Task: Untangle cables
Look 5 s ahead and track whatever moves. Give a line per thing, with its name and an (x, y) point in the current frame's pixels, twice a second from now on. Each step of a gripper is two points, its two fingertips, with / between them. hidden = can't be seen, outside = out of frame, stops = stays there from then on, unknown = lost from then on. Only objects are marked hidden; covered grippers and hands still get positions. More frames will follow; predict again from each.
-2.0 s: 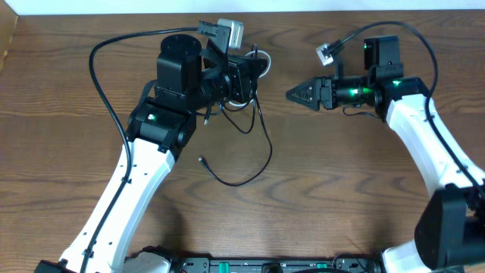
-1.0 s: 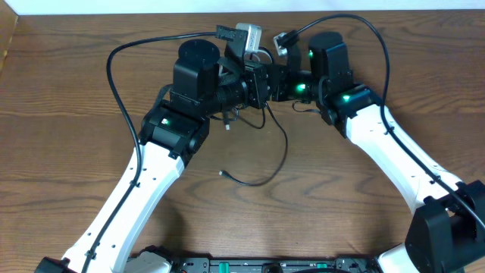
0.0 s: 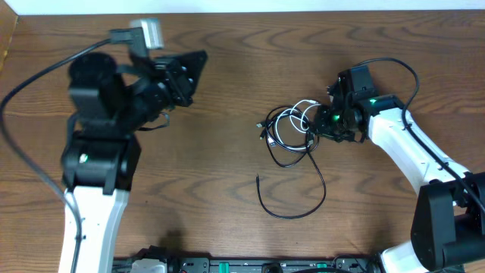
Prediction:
black cable: (292, 154) (292, 154) (292, 154) (292, 154) (292, 154) (284, 152) (286, 135) (271, 142) (264, 171) stops
white cable: (294, 125) (297, 125) (299, 125) (299, 125) (300, 124) (306, 124) (309, 110) (298, 124) (285, 144) stops
robot's left gripper: (208, 56)/(209, 56) (269, 95)/(277, 97) (301, 135)/(312, 138) (303, 145)/(317, 152) (302, 147)/(311, 152) (307, 152)/(308, 153) (295, 114)/(296, 114) (293, 114)/(294, 114) (292, 108)/(293, 108) (288, 118)/(299, 121) (298, 152)/(313, 156)
robot's right gripper: (311, 128)/(316, 130) (332, 112)/(346, 120) (350, 116)/(363, 126) (350, 119)/(363, 128) (345, 121)/(359, 129) (341, 123)/(359, 132) (319, 104)/(330, 106) (294, 107)/(303, 110) (293, 125)/(303, 129) (314, 120)/(330, 127) (335, 121)/(351, 130)

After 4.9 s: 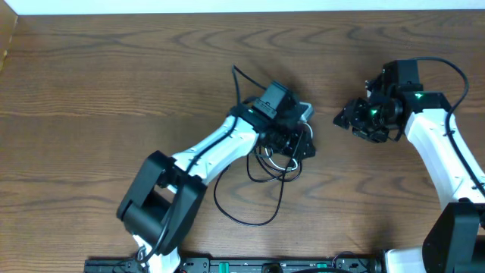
black cable: (264, 171) (264, 171) (264, 171) (264, 165) (263, 159) (261, 152) (259, 146) (255, 141) (254, 139) (261, 144) (276, 144)
white cable: (286, 143) (286, 143) (286, 143) (285, 134) (280, 126) (272, 118) (264, 110) (256, 106) (253, 103) (268, 104) (307, 126)
robot's left gripper: (300, 150)/(315, 155) (284, 147)/(306, 153) (284, 150)/(305, 157) (296, 147)/(297, 147) (292, 115)/(293, 115) (277, 92)/(277, 92) (279, 76)/(279, 76) (274, 66)/(274, 66) (274, 66)/(274, 66) (275, 58)/(276, 58) (284, 57)/(284, 56)
robot's right gripper: (335, 121)/(351, 130) (334, 122)/(352, 131) (333, 122)/(352, 131) (333, 123)/(351, 131) (312, 113)/(327, 118) (288, 108)/(304, 113) (286, 106)/(302, 112) (268, 104)/(285, 109) (250, 106)/(263, 112) (264, 117)/(274, 121) (305, 124)/(315, 130)

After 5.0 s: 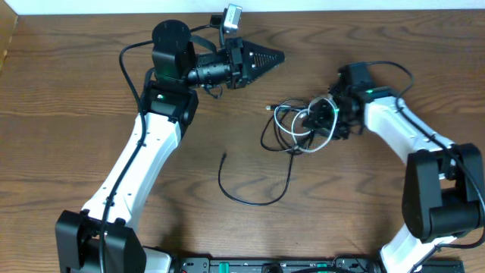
black cable: (276, 144) (286, 144) (321, 149) (321, 149) (322, 149) (324, 150) (327, 151) stops
white cable: (307, 126) (318, 124) (352, 124) (351, 122) (350, 120) (353, 125) (357, 135) (364, 136) stops
robot's left gripper: (284, 57)/(284, 56) (291, 52)/(292, 51) (271, 90)/(272, 89) (254, 120)/(256, 120) (272, 119)/(295, 126) (301, 118)/(321, 126) (281, 112)/(302, 118) (294, 120)/(314, 129) (313, 129)/(335, 143) (349, 144)/(365, 170) (334, 153)/(348, 175)
robot's right gripper: (305, 124)/(315, 130) (323, 115)/(333, 122) (341, 104)/(354, 111) (340, 112)/(358, 122) (337, 107)/(352, 113) (327, 99)/(337, 106) (372, 149)/(404, 163) (397, 165)/(436, 179) (414, 160)/(448, 186) (410, 147)/(434, 175) (400, 138)/(424, 164)

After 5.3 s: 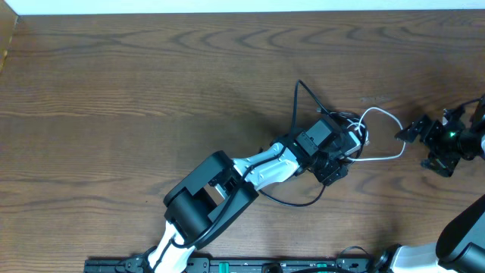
black cable: (327, 153) (327, 153) (303, 138) (288, 128) (289, 135) (280, 138) (280, 133) (280, 129) (317, 143) (327, 144) (333, 142)
white cable: (368, 136) (368, 136) (344, 118) (322, 107) (313, 120) (306, 125) (299, 115) (293, 106) (339, 124) (353, 125) (357, 123)
robot's left gripper: (333, 157)/(346, 176) (334, 159)/(344, 174) (333, 162)/(333, 163) (306, 110)/(307, 111) (309, 99)/(309, 99) (303, 88)/(304, 88) (295, 80)/(296, 80) (290, 76)/(291, 76) (223, 59)/(223, 59) (259, 71)/(266, 70) (295, 86)/(305, 89)
robot's right gripper: (397, 136)/(421, 161) (391, 135)/(415, 158) (387, 135)/(409, 154) (353, 103)/(372, 110) (312, 100)/(329, 106) (320, 113)/(337, 122) (302, 104)/(318, 111) (311, 118)/(311, 118) (367, 130)/(367, 130) (350, 117)/(350, 117) (359, 130)/(376, 142)

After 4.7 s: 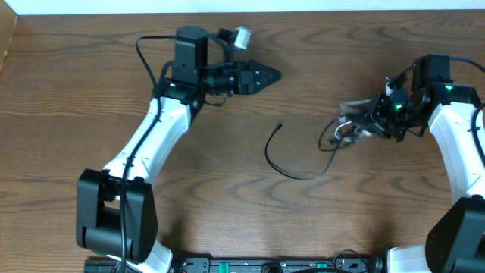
black cable: (327, 143) (336, 141) (337, 141) (338, 140) (336, 136) (284, 127) (263, 115) (273, 110) (262, 108) (276, 112) (260, 110)
white cable: (353, 123) (359, 123) (360, 124) (361, 125) (361, 124) (306, 115) (278, 105) (286, 95) (268, 94) (288, 96) (268, 103)
robot's left gripper: (275, 76)/(284, 77) (310, 92)/(323, 100) (354, 112)/(368, 124) (370, 115)/(384, 129) (342, 132)/(343, 133) (316, 100)/(317, 100) (300, 86)/(301, 86) (300, 75)/(300, 75) (297, 73)/(297, 73) stops
robot's right gripper: (353, 120)/(361, 127) (383, 127)/(401, 142) (412, 125)/(432, 143) (412, 127)/(431, 144) (408, 126)/(427, 142) (355, 104)/(371, 110) (318, 92)/(334, 99) (303, 89)/(319, 98) (301, 86)/(315, 96) (301, 85)/(314, 93) (292, 94)/(302, 101)

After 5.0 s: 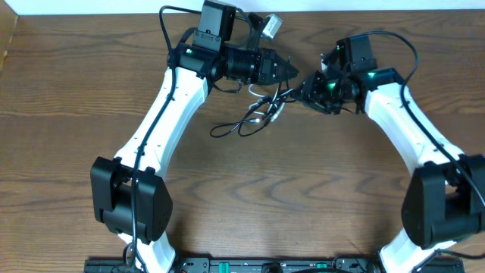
black cable: (260, 110) (257, 106) (262, 91) (286, 85) (307, 104) (314, 113) (320, 122) (321, 120) (321, 126) (314, 123) (306, 111)
white cable: (268, 103) (264, 98) (274, 91) (295, 93) (305, 108) (318, 118) (326, 126) (322, 121) (324, 126) (309, 120) (275, 100)
robot's left gripper: (296, 72)/(297, 72) (296, 67)/(296, 67) (290, 39)/(290, 40) (197, 17)/(198, 16) (220, 40)/(221, 39) (266, 56)/(279, 61) (282, 104)/(295, 115) (299, 114)/(306, 131) (309, 127)/(315, 144) (306, 138)/(306, 139) (275, 93)/(276, 94)
robot's right gripper: (292, 94)/(302, 101) (283, 96)/(292, 103) (280, 117)/(280, 117) (342, 123)/(342, 123) (343, 115)/(343, 115) (334, 76)/(334, 76) (332, 77)/(332, 77) (330, 82)/(330, 82) (330, 85)/(330, 85) (352, 89)/(352, 89) (433, 123)/(433, 123)

